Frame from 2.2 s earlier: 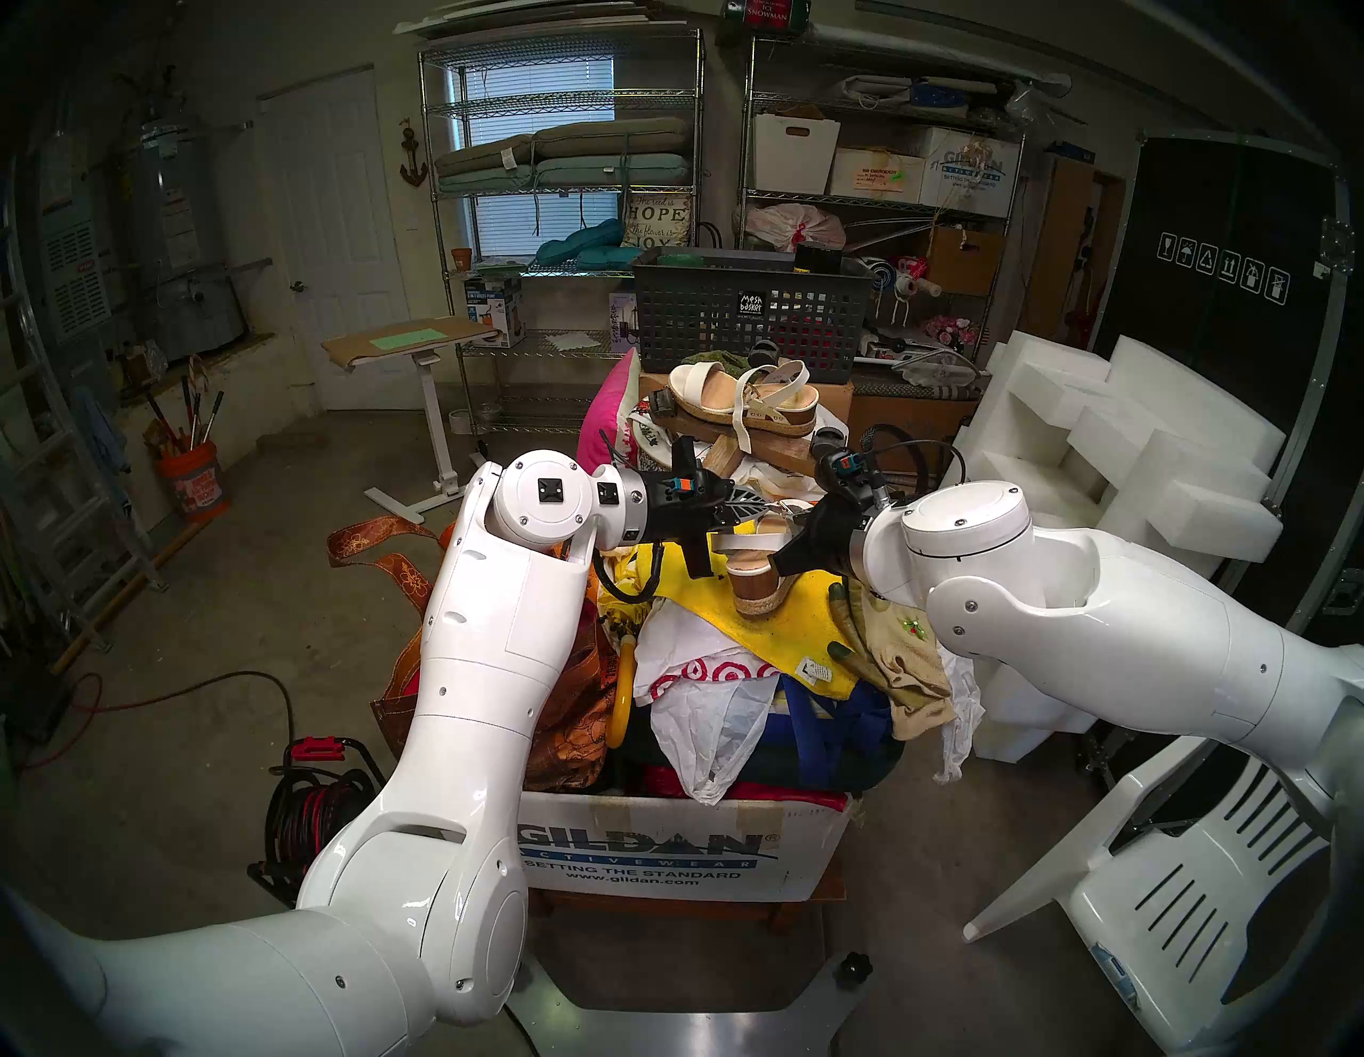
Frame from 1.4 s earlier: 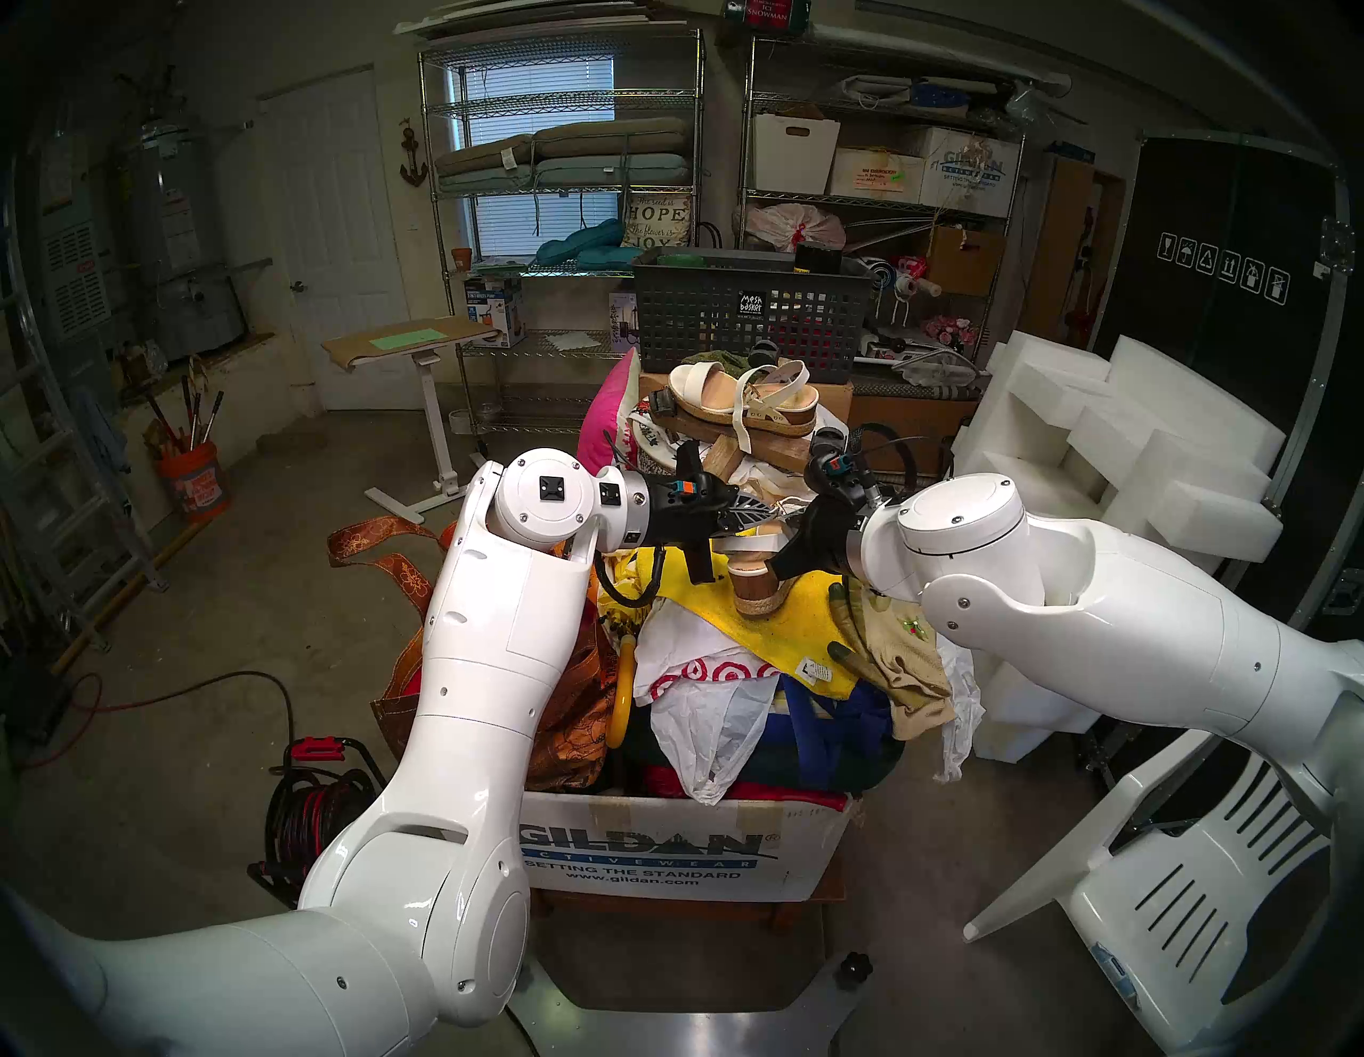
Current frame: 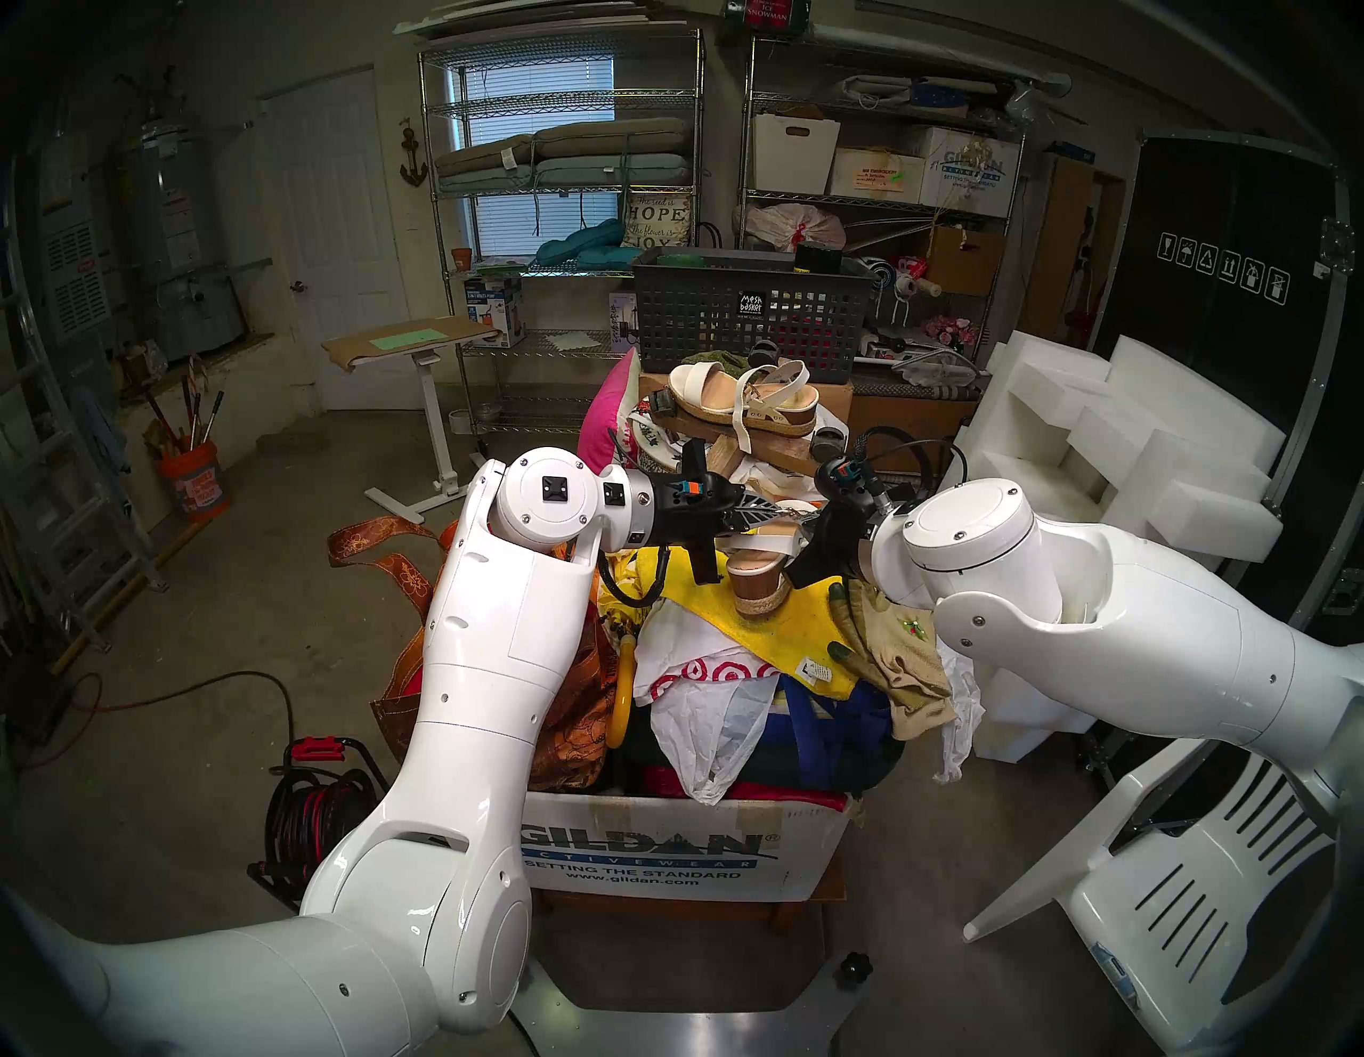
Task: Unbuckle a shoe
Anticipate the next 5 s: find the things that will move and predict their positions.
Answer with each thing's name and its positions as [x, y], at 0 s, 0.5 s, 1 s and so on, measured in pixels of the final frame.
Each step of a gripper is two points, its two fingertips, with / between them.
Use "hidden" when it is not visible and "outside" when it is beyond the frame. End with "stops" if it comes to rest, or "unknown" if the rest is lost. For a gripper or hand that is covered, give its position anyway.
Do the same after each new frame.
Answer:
robot's right gripper: [803, 519]/[801, 520] [799, 520]/[797, 521] [789, 524]/[787, 526] [794, 533]/[788, 539] [824, 515]/[805, 533] [847, 508]/[827, 526] [840, 513]/[803, 548] [837, 522]/[816, 541] [825, 520]/[813, 532] [811, 486]/[809, 487] [824, 487]/[822, 489]

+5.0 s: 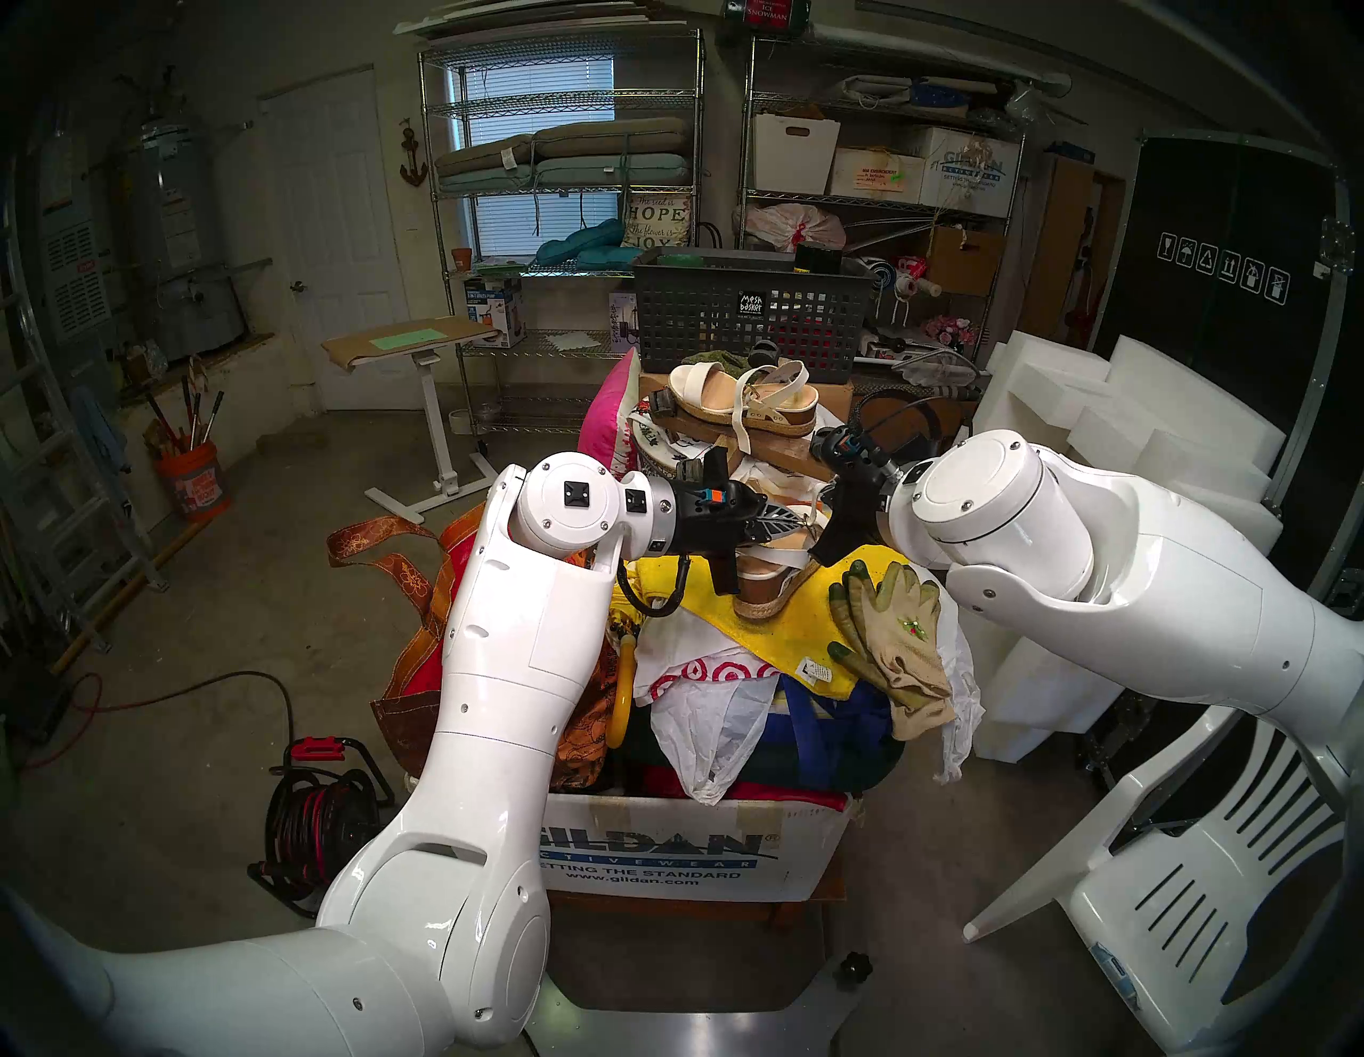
robot's right gripper: [824, 487]/[822, 489] [846, 487]/[844, 489] [846, 468]/[844, 470] [848, 477]/[846, 479] [848, 498]/[846, 500] [843, 503]/[829, 515] [822, 487]/[803, 505] [813, 532]/[795, 549] [811, 517]/[791, 536] [806, 517]/[787, 534] [805, 520]/[803, 522]

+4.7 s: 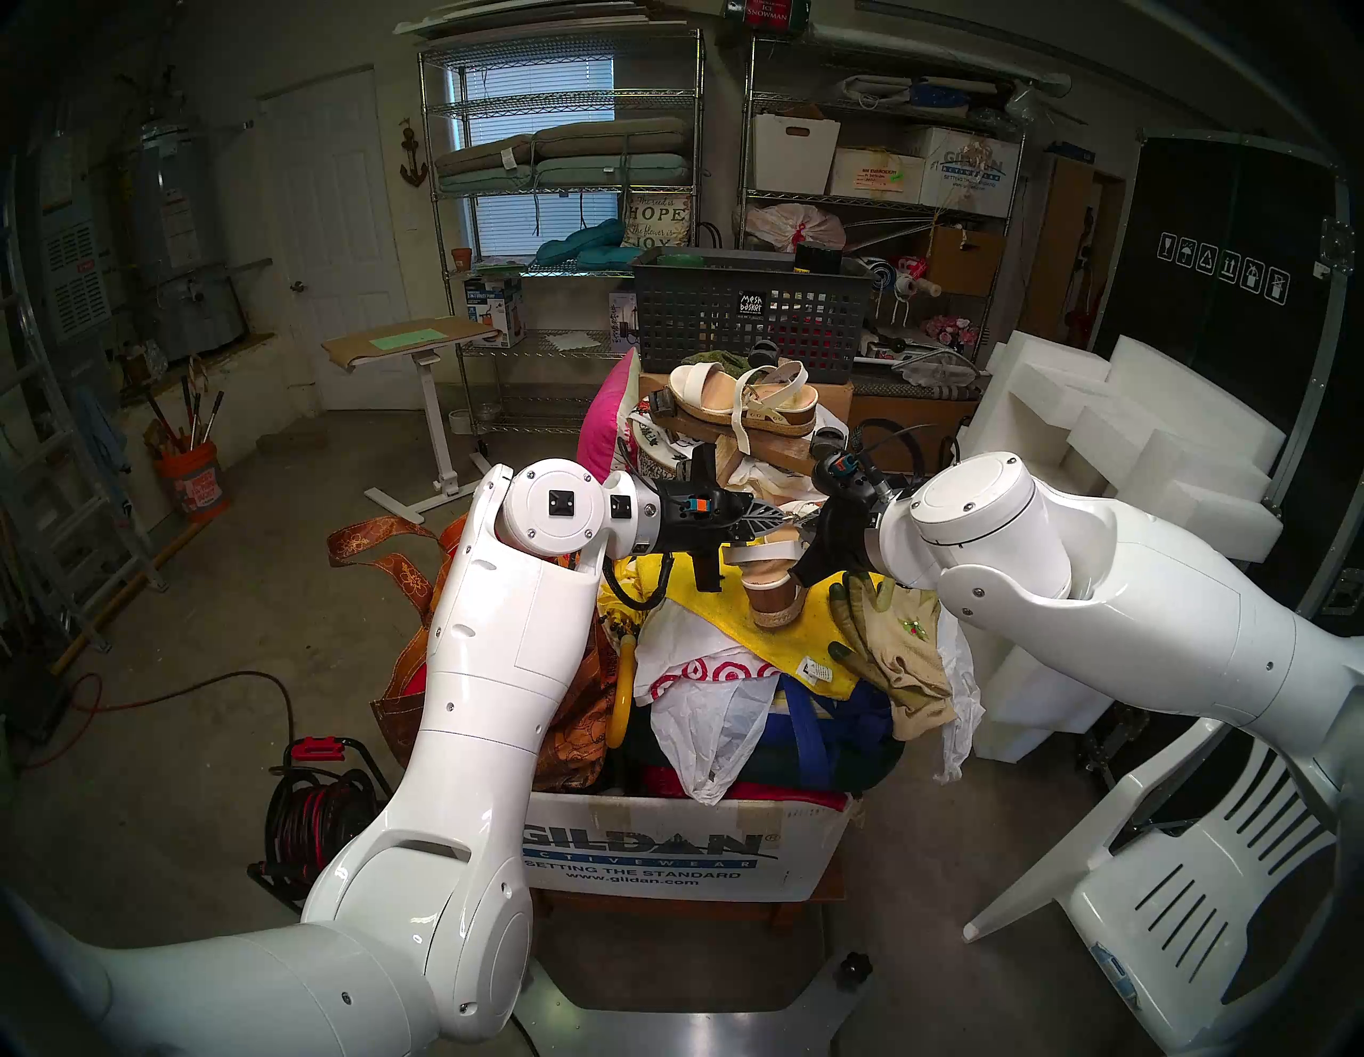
robot's left gripper: [786, 523]/[786, 526] [787, 523]/[787, 525] [792, 527]/[792, 529] [786, 526]/[786, 528] [783, 529]/[783, 531] [811, 543]/[811, 545] [816, 536]/[816, 538] [803, 519]/[804, 522] stops
robot's right gripper: [800, 522]/[798, 524] [809, 518]/[807, 520] [829, 514]/[827, 515] [832, 512]/[830, 513] [822, 514]/[820, 516] [824, 512]/[822, 513] [825, 512]/[823, 514] [829, 508]/[827, 509] [839, 500]/[836, 501] [831, 527]/[829, 528] [832, 542]/[825, 546]

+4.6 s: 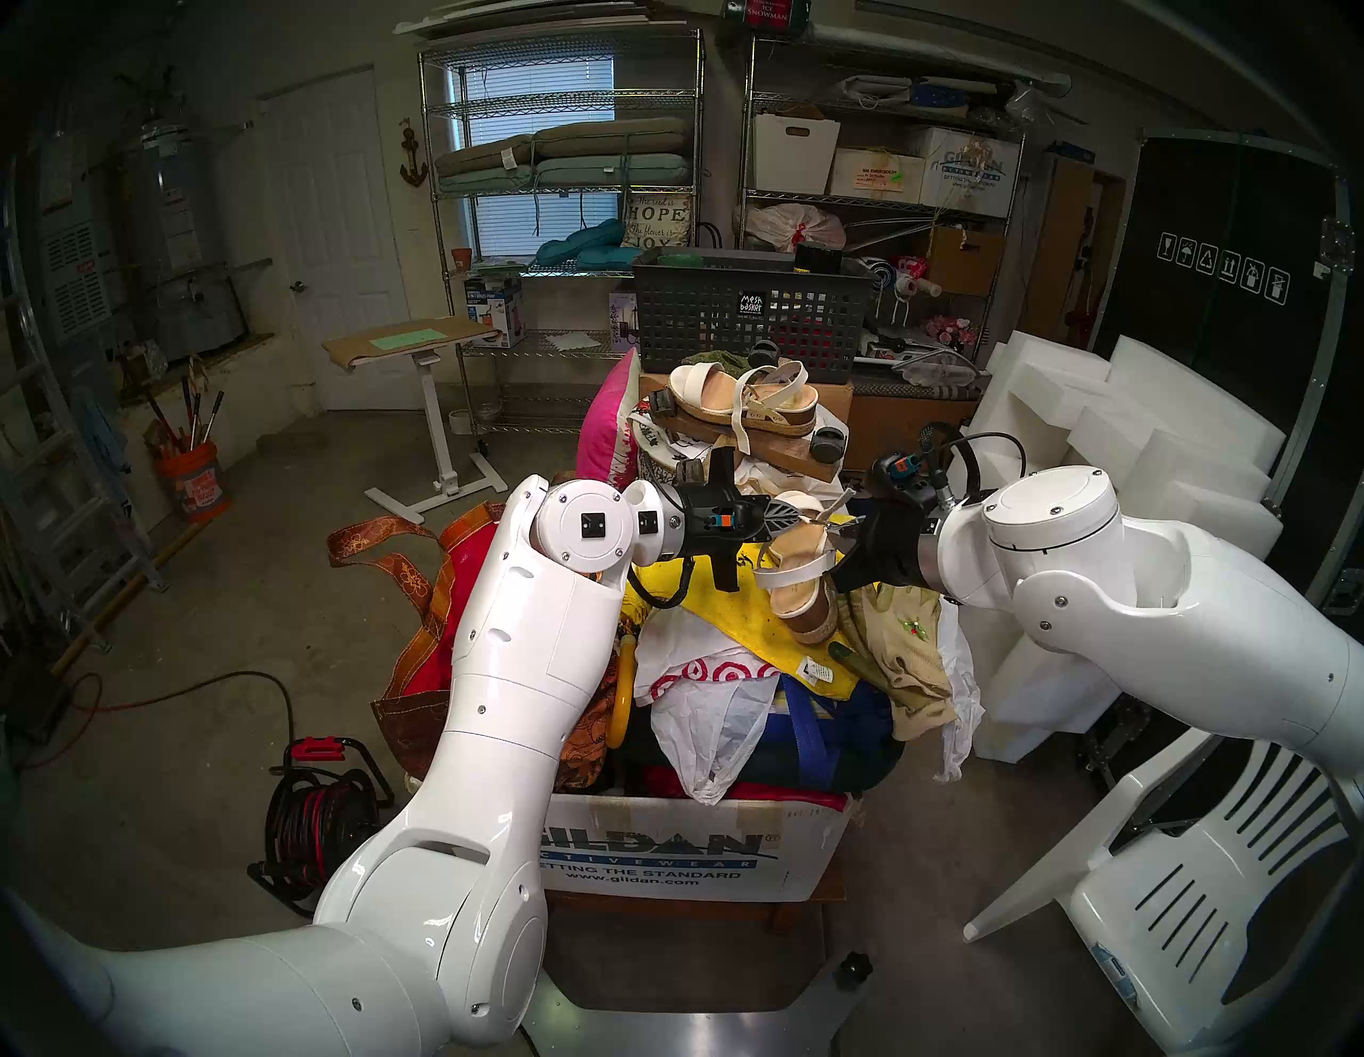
robot's left gripper: [799, 520]/[799, 522] [798, 508]/[798, 510] [788, 517]/[788, 520] [789, 525]/[789, 527] [793, 520]/[793, 523] [795, 520]/[795, 522] [796, 523]/[796, 525] [797, 528]/[797, 530] [794, 532]/[794, 534] [777, 542]/[777, 545] [756, 525]/[756, 527]
robot's right gripper: [830, 532]/[828, 533] [831, 544]/[822, 550] [844, 522]/[824, 533] [823, 516]/[803, 527] [828, 522]/[808, 535] [837, 522]/[815, 535] [830, 525]/[807, 539] [825, 523]/[805, 536] [821, 523]/[819, 525] [854, 512]/[852, 513] [857, 511]/[855, 512]

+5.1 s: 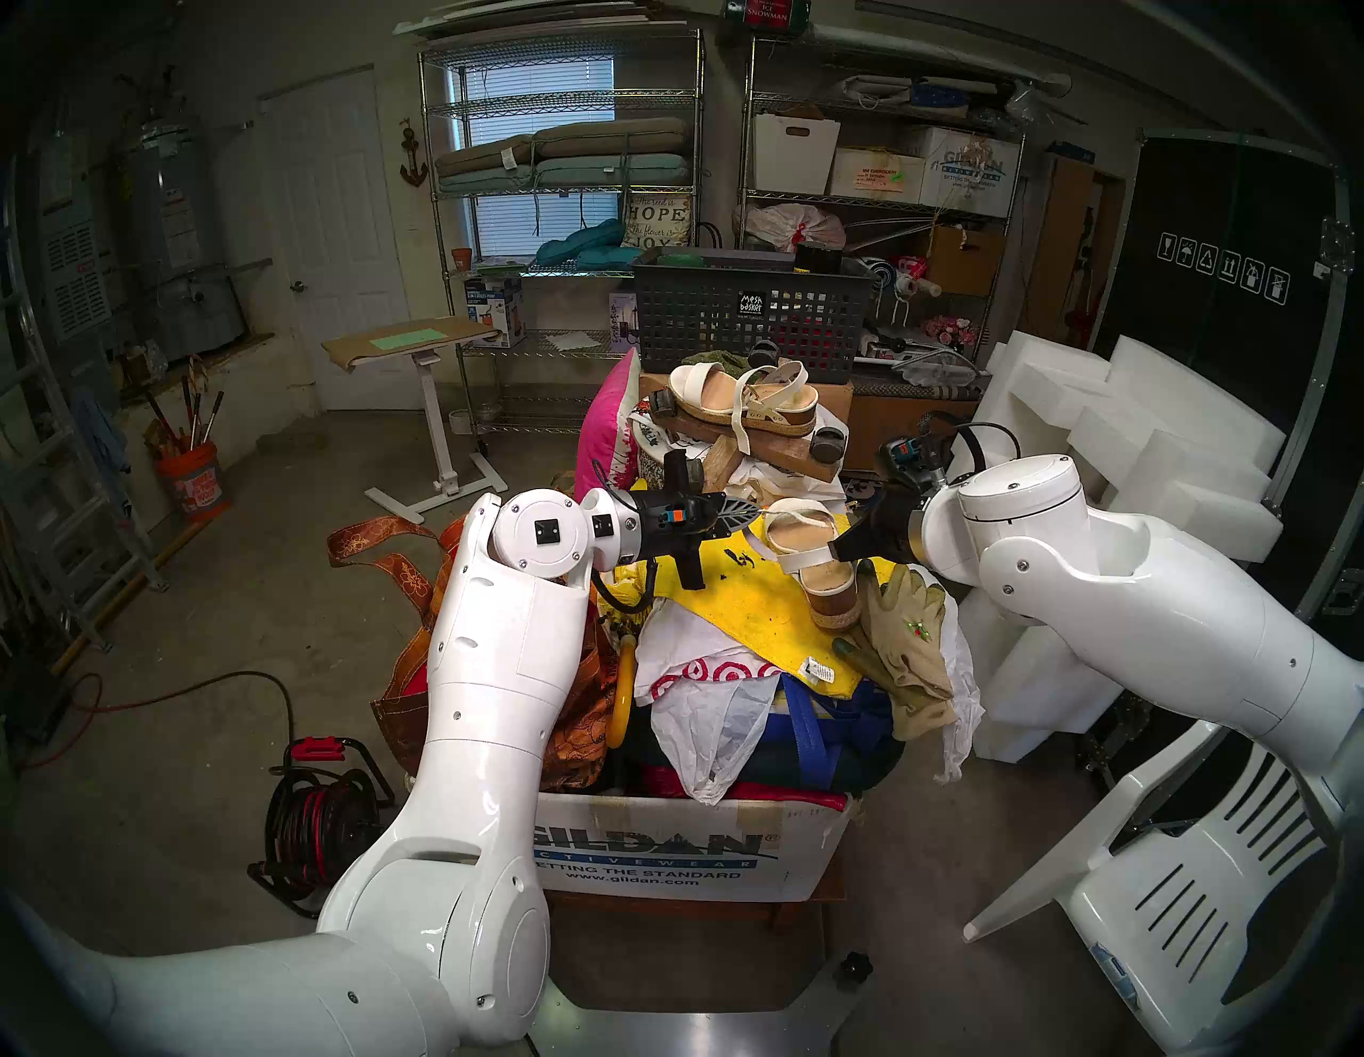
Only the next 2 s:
robot's left gripper: [759, 514]/[760, 516] [777, 476]/[777, 479] [763, 455]/[766, 464] [733, 371]/[767, 438] [709, 332]/[752, 394]
robot's right gripper: [850, 514]/[848, 515] [826, 524]/[824, 525] [832, 520]/[814, 530] [865, 457]/[805, 489] [890, 421]/[826, 453]

